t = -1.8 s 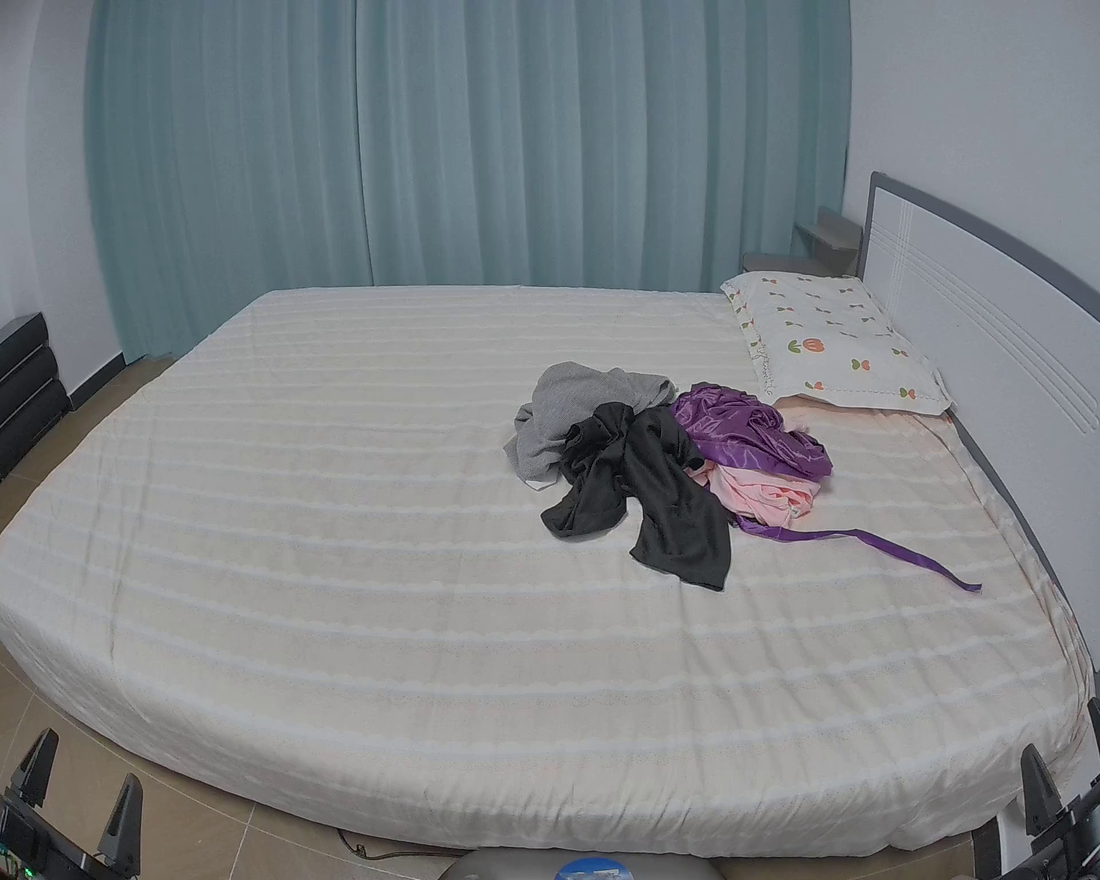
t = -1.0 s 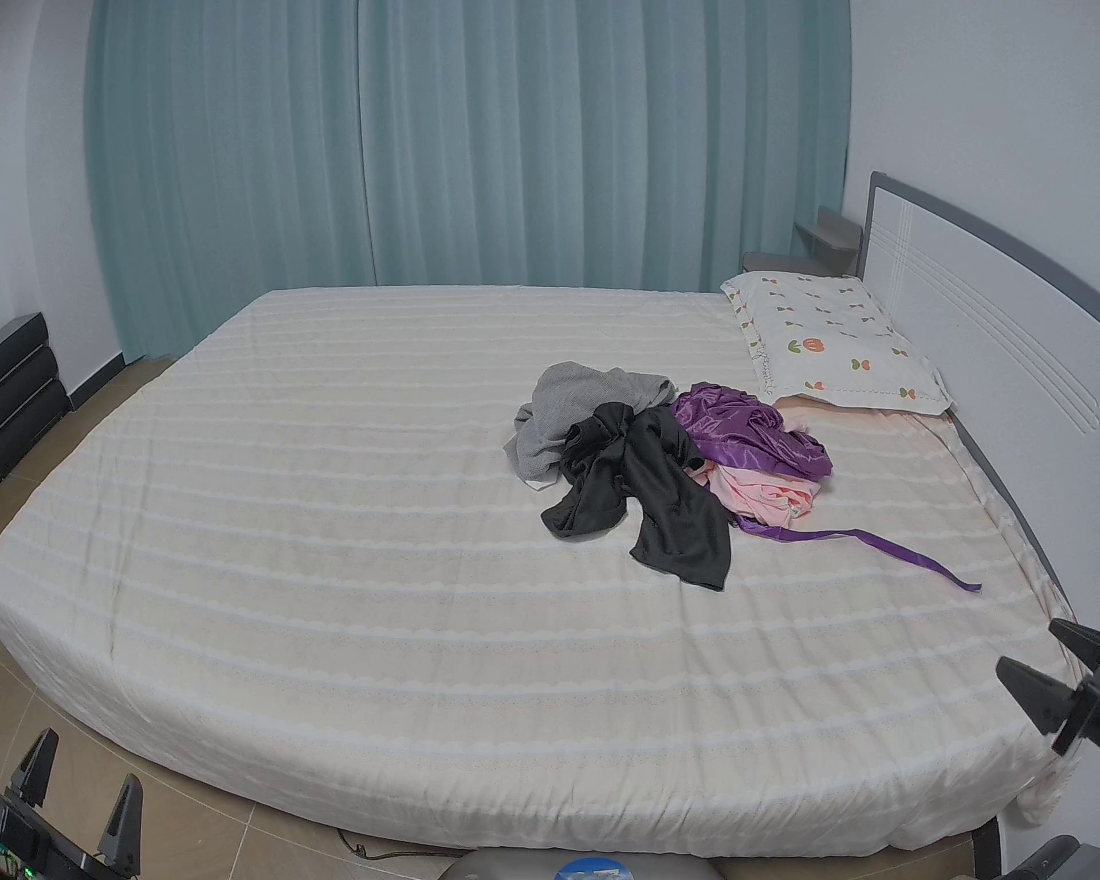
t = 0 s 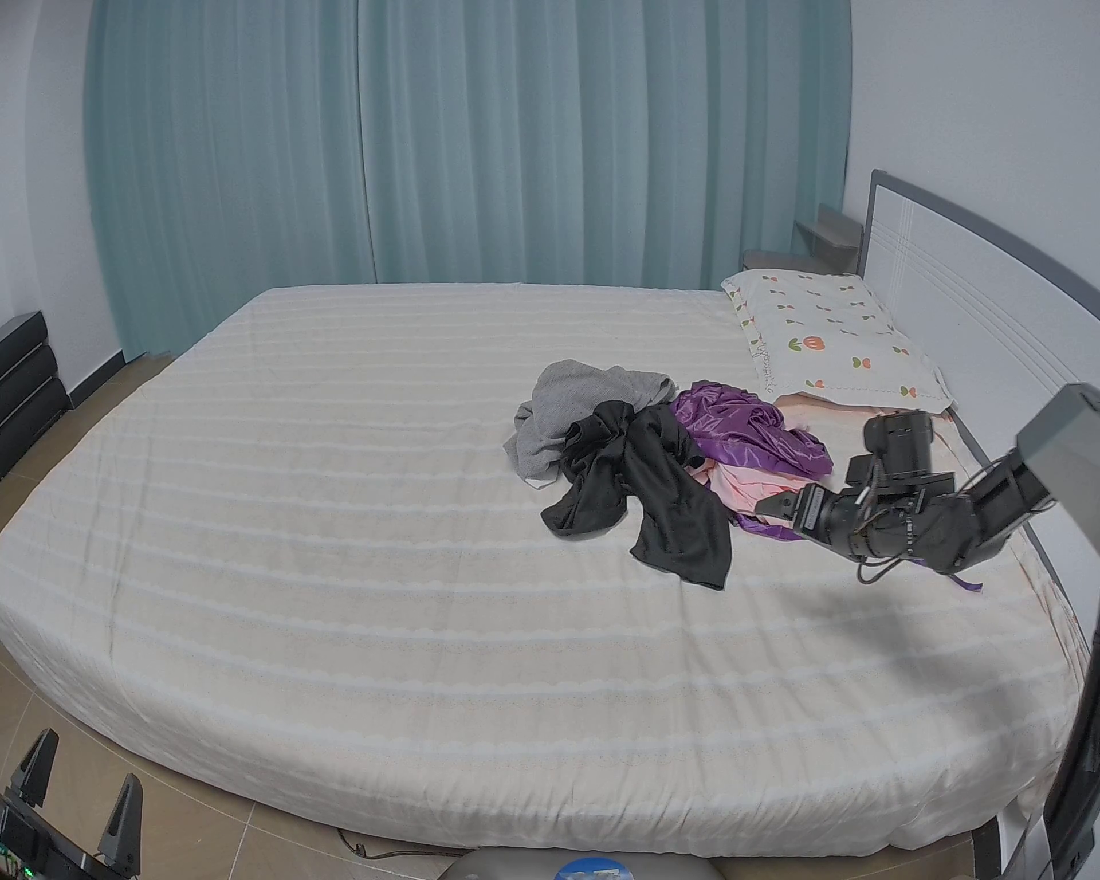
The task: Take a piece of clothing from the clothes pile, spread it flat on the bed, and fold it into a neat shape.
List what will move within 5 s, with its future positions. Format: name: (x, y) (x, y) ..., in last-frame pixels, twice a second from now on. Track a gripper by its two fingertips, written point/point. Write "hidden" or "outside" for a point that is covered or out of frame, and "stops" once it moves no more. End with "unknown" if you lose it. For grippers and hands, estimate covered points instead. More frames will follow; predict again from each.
black T-shirt: (644, 488) (644, 488) (644, 488) (644, 487) (642, 484) (660, 492) (690, 507) (716, 520) stops
robot's left gripper: (56, 734)/(134, 778) (56, 734)/(134, 778) (56, 734)/(134, 778) (56, 734)/(134, 778) (56, 734)/(134, 778) (57, 734)/(134, 778) (58, 734)/(137, 779) (37, 694)/(104, 745) (131, 664)/(200, 695) (255, 638)/(332, 653) (398, 643)/(478, 652)
robot's right gripper: (759, 511)/(816, 539) (696, 547)/(748, 578) (676, 546)/(726, 576) (689, 566)/(693, 568) (697, 572)/(700, 575) (713, 543)/(716, 546) (749, 415)/(751, 419) (797, 349)/(797, 355) stops

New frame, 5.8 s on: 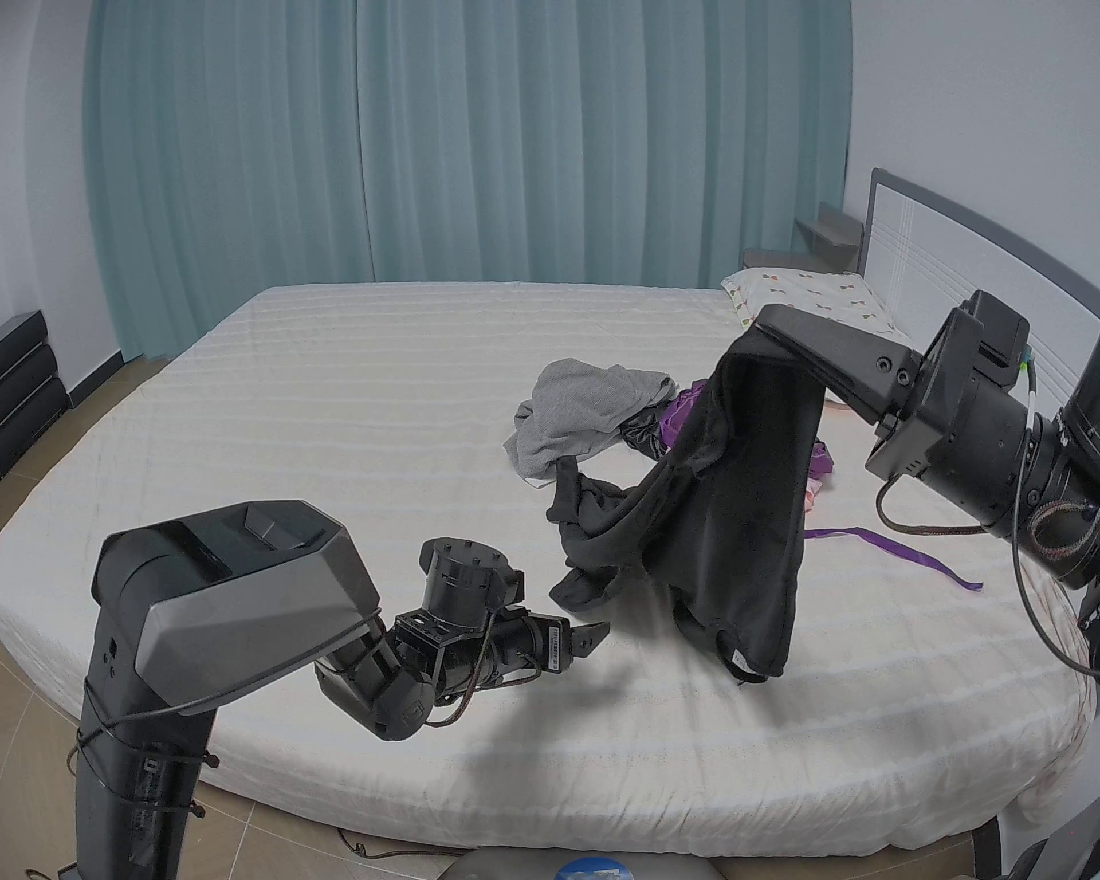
black T-shirt: (715, 512) (718, 512) (729, 521) (722, 550) (694, 505) (629, 581) (617, 586) (611, 585) (616, 578) (631, 584) (657, 596)
robot's left gripper: (526, 614)/(602, 625) (550, 594)/(623, 602) (576, 617)/(581, 617) (495, 542)/(499, 541) (393, 416)/(398, 414) (387, 520)/(390, 516) (394, 583)/(398, 579) (392, 591)/(395, 588) (389, 583)/(393, 579) (386, 574)/(389, 570) (384, 570)/(388, 566)
robot's right gripper: (765, 317)/(765, 323) (767, 304)/(767, 310) (801, 303)/(801, 309) (827, 340)/(829, 345) (838, 293)/(840, 298) (783, 438)/(785, 442) (768, 509)/(770, 512) (770, 512)/(772, 515) (778, 503)/(781, 506) (783, 495)/(785, 498) (787, 488)/(790, 491)

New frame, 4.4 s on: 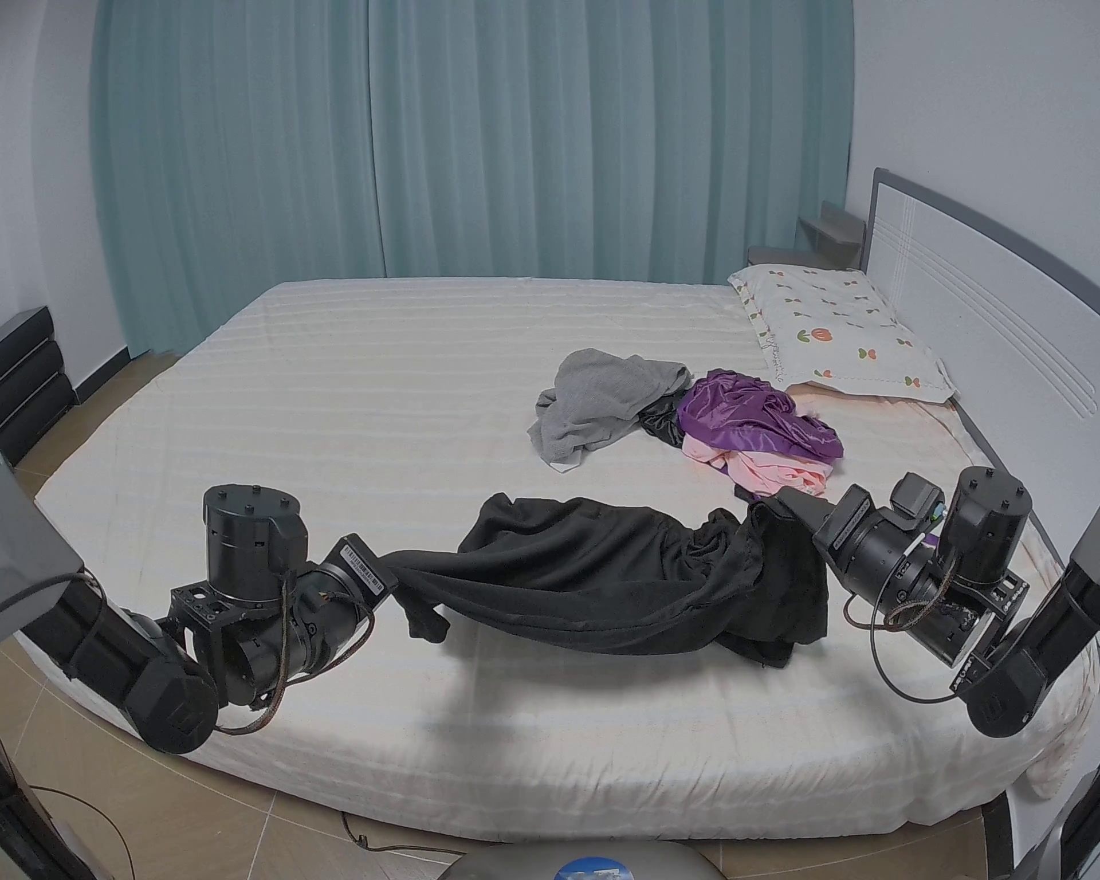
black T-shirt: (626, 581) (653, 595) (670, 603) (677, 608) (677, 613) (681, 620) (679, 629) (655, 588) (636, 509) (638, 504) (639, 499)
robot's left gripper: (386, 575)/(390, 571) (385, 570)/(388, 566) (383, 568)/(386, 564) (381, 567)/(384, 563) (379, 569)/(383, 566) (373, 580)/(377, 577) (356, 595)/(360, 591) (324, 573)/(327, 569) (277, 417)/(280, 411) (333, 348)/(336, 343) (378, 373)/(381, 368)
robot's right gripper: (782, 495)/(785, 499) (787, 488)/(789, 491) (787, 487)/(790, 490) (783, 486)/(786, 489) (780, 484)/(783, 488) (789, 492)/(792, 495) (820, 507)/(822, 510) (901, 464)/(902, 468) (1027, 220)/(1027, 227) (936, 173)/(938, 179) (887, 200)/(889, 205)

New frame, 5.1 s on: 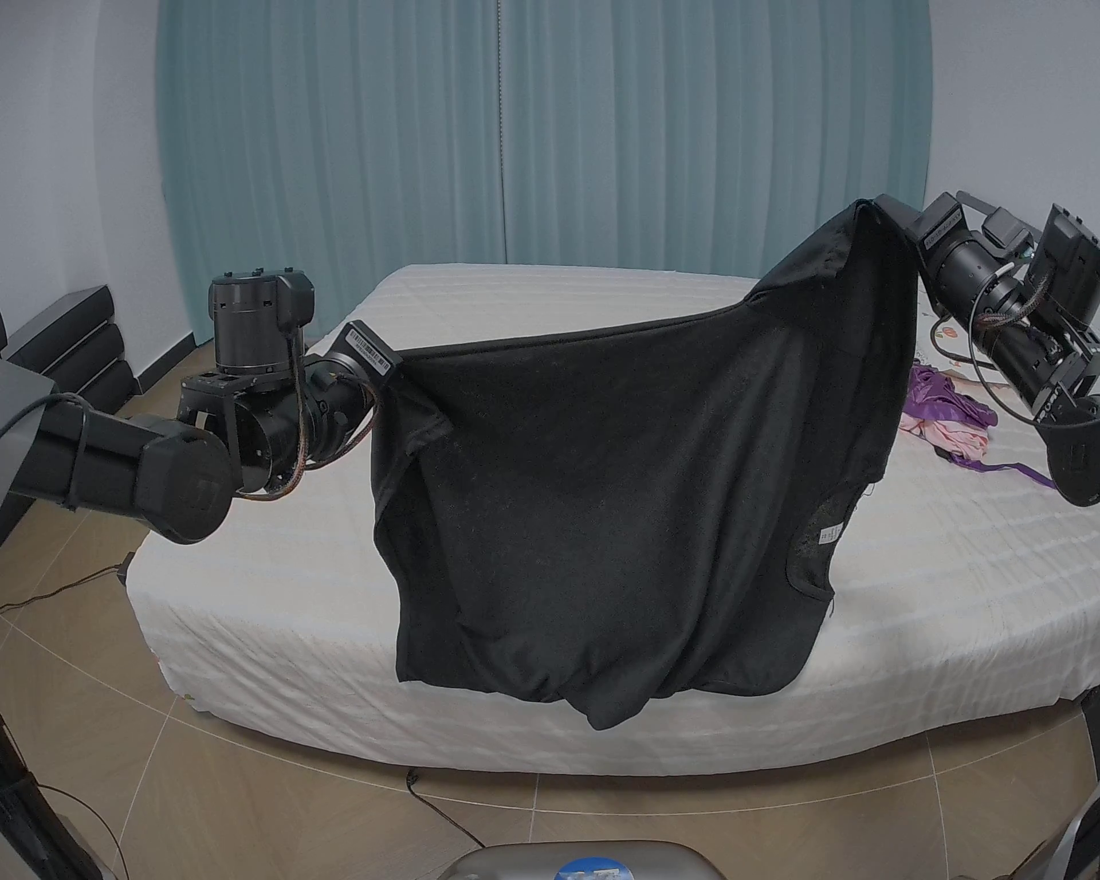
black T-shirt: (639, 498) (632, 534) (626, 581) (617, 621) (609, 666) (606, 681) (604, 689) stops
robot's left gripper: (383, 376)/(386, 371) (390, 381)/(393, 376) (414, 408)/(417, 404) (424, 455)/(427, 452) (431, 488)/(434, 485) (436, 520)/(439, 517) (409, 553)/(458, 503) (385, 538)/(434, 485) (377, 550)/(426, 493) (362, 562)/(416, 511) (365, 569)/(419, 522)
robot's right gripper: (881, 207)/(884, 212) (853, 233)/(855, 237) (823, 280)/(826, 284) (795, 339)/(798, 342) (773, 411)/(776, 414) (768, 465)/(771, 467) (749, 467)/(793, 507) (773, 464)/(815, 508) (786, 484)/(826, 530) (789, 512)/(828, 557) (778, 529)/(819, 573)

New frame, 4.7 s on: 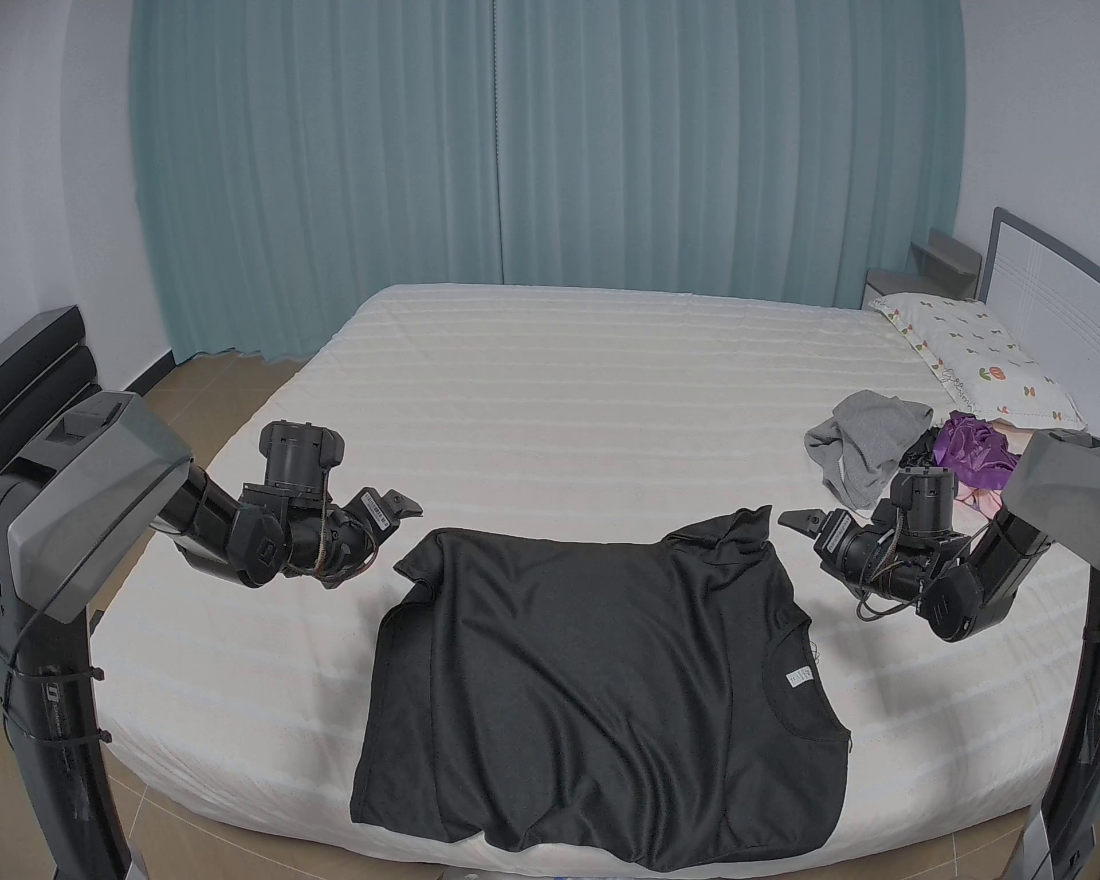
black T-shirt: (605, 693) (605, 693) (605, 693) (605, 693) (605, 691) (602, 688) (598, 686) (598, 682) (602, 653) (603, 646) (602, 658)
robot's left gripper: (364, 564)/(417, 514) (366, 574)/(421, 530) (378, 581)/(432, 540) (395, 581)/(447, 542) (407, 551)/(415, 545) (385, 499)/(388, 497) (384, 489)/(387, 487) (383, 488)/(386, 485) (379, 482)/(382, 480) (379, 488)/(382, 486) (364, 522)/(408, 478)
robot's right gripper: (783, 521)/(824, 566) (776, 534)/(817, 577) (769, 538)/(811, 581) (767, 542)/(809, 584) (765, 538)/(806, 580) (745, 528)/(791, 564) (735, 531)/(778, 562) (773, 512)/(775, 514) (791, 463)/(793, 465) (794, 445)/(796, 447) (763, 469)/(804, 503)

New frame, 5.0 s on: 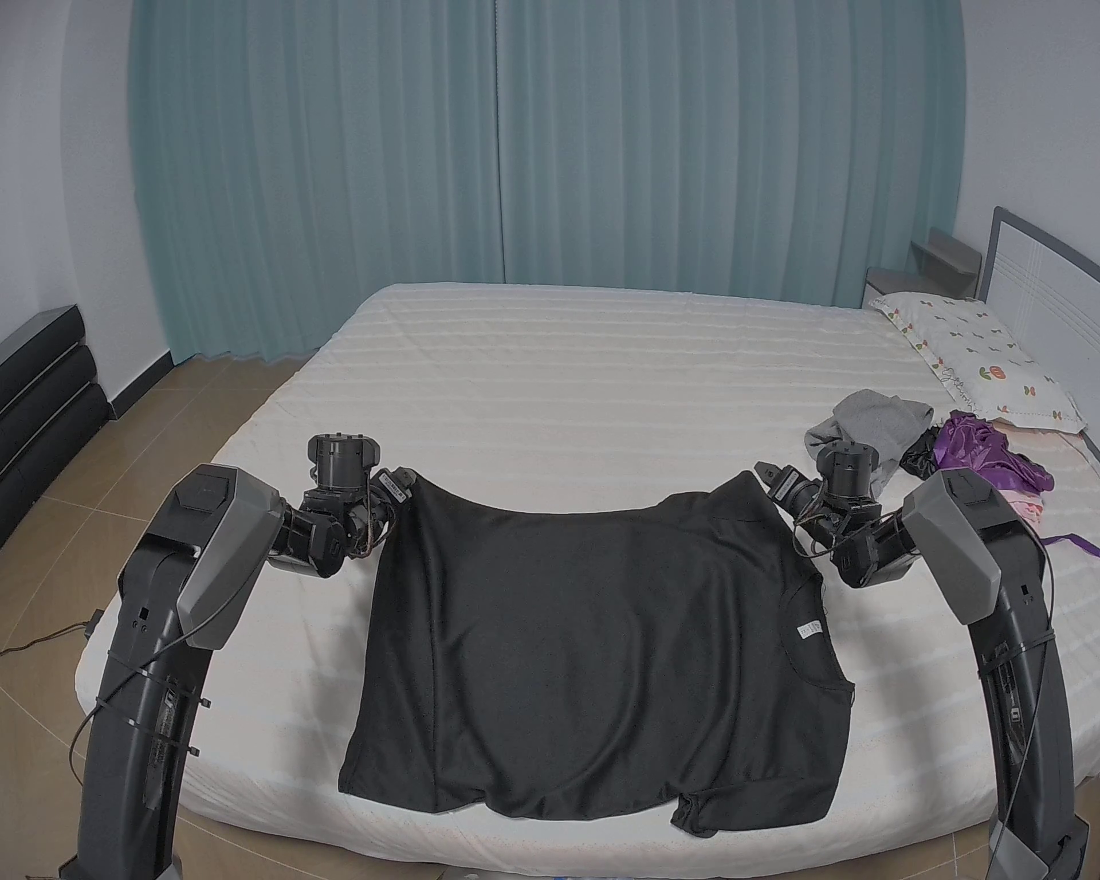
black T-shirt: (602, 658) (602, 662) (602, 662) (602, 662) (602, 662) (601, 647) (599, 630) (595, 626) (589, 629) stops
robot's left gripper: (364, 522)/(408, 478) (347, 524)/(393, 478) (349, 561)/(398, 514) (318, 635)/(368, 581) (318, 678)/(361, 614) (320, 708)/(364, 646) (320, 714)/(363, 651) (326, 716)/(366, 650) (315, 739)/(365, 686) (320, 736)/(380, 698) (330, 744)/(393, 712)
robot's right gripper: (763, 469)/(804, 503) (780, 497)/(819, 539) (792, 519)/(831, 563) (816, 589)/(857, 633) (824, 636)/(865, 678) (823, 649)/(863, 692) (819, 656)/(859, 698) (816, 662)/(857, 703) (815, 663)/(856, 704) (813, 666)/(854, 706) (807, 671)/(850, 711)

